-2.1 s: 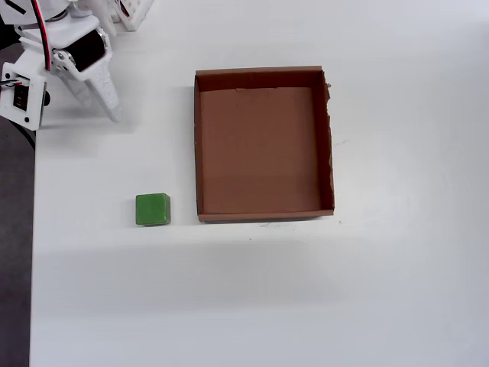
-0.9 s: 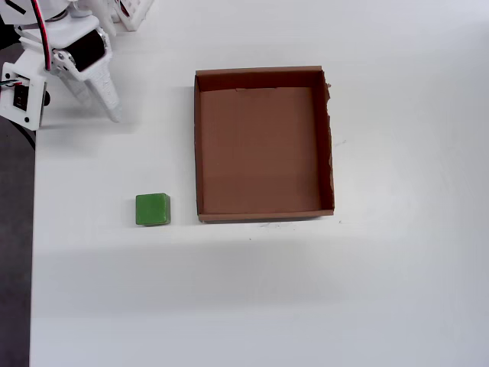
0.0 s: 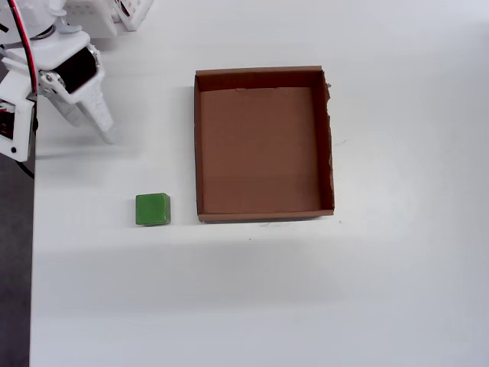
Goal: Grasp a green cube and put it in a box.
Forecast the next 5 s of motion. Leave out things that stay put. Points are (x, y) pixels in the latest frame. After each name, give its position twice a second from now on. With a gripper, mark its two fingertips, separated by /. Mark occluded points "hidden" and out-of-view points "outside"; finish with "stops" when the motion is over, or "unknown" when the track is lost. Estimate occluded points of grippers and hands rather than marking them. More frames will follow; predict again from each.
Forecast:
green cube: (153, 209) (153, 209) (153, 209) (153, 209) (153, 209) (153, 209) (153, 211) (159, 204) (201, 157) (249, 129) hidden
white robot gripper: (111, 143)/(79, 125) (145, 200)/(109, 185) (166, 219)/(124, 207) (181, 207)/(133, 205) (182, 206)/(135, 206) (178, 205)/(136, 207) (174, 206)/(137, 208) (180, 198)/(142, 202) (221, 148)/(183, 157) (267, 122)/(232, 132) (280, 122)/(244, 133)

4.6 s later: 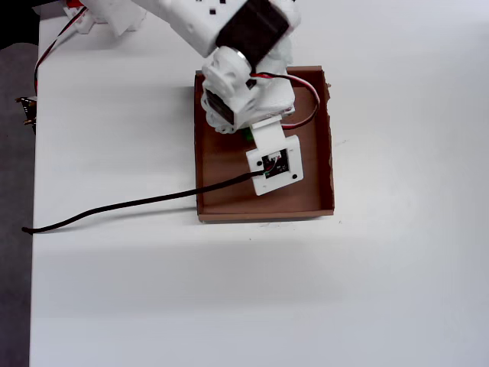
green cube: (258, 123) hidden hidden (263, 138) stops
white robot gripper: (276, 116)/(242, 127) (281, 123)/(244, 135) (263, 131)/(224, 139) (148, 139)/(115, 127) (120, 106)/(91, 93) (107, 117)/(79, 100) (103, 119)/(76, 102) stops

